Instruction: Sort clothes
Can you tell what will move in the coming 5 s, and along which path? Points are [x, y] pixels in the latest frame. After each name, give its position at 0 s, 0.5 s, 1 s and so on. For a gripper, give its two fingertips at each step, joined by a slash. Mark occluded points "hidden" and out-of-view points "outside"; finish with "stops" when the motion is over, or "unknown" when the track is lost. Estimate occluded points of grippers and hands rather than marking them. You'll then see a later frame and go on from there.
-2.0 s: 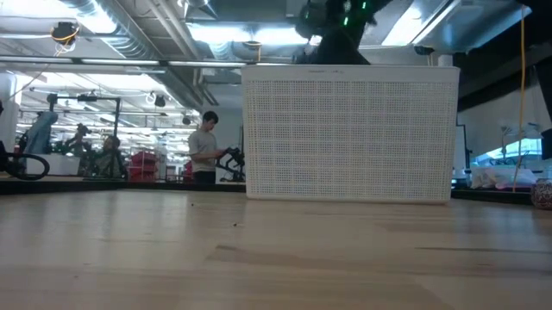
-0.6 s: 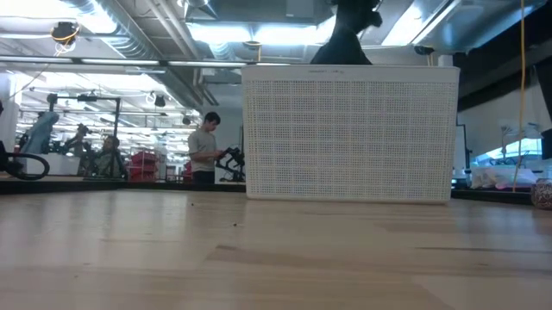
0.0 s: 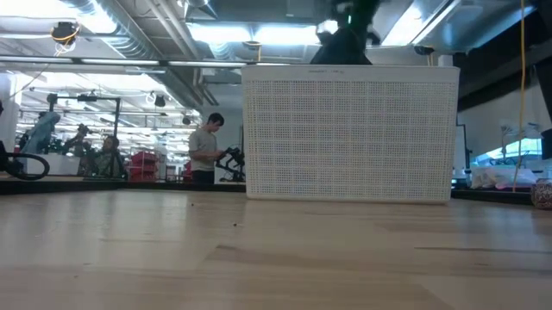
white perforated laundry basket: [349, 133] [348, 122] [347, 113] [347, 109] [338, 116] [317, 132] stops
dark garment: [342, 84] [349, 75] [355, 68] [356, 67] [338, 77] [306, 92] stops
robot's left gripper: [183, 3]/outside [190, 14]/[193, 9] [191, 12]/[194, 7] [193, 9]/[196, 3] [194, 17]/[197, 13] [195, 22]/[199, 19] [196, 13]/[198, 7] outside [159, 9]/outside [150, 12]/[149, 10] [137, 50]/[137, 50]
robot's right gripper: [330, 65]/[342, 64] [314, 106]/[323, 107] [298, 76]/[305, 80] [290, 61]/[293, 68] [275, 146]/[283, 146] [268, 100]/[277, 104] outside/[314, 11] outside/[393, 8] [441, 11]/[431, 25] [435, 43]/[433, 47] [432, 57]/[431, 59]

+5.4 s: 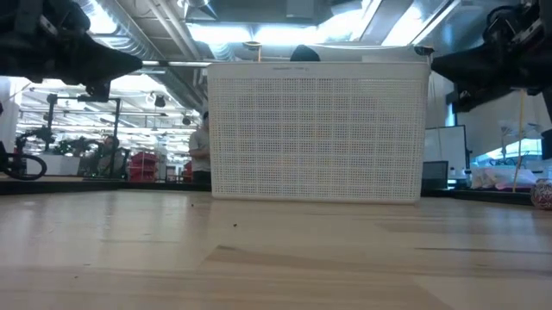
robot's left gripper: [140, 74]/[140, 74] [148, 82]/[148, 82] stops
robot's right gripper: [432, 64]/[430, 67] [432, 79]/[430, 82] [432, 83]/[430, 86] stops

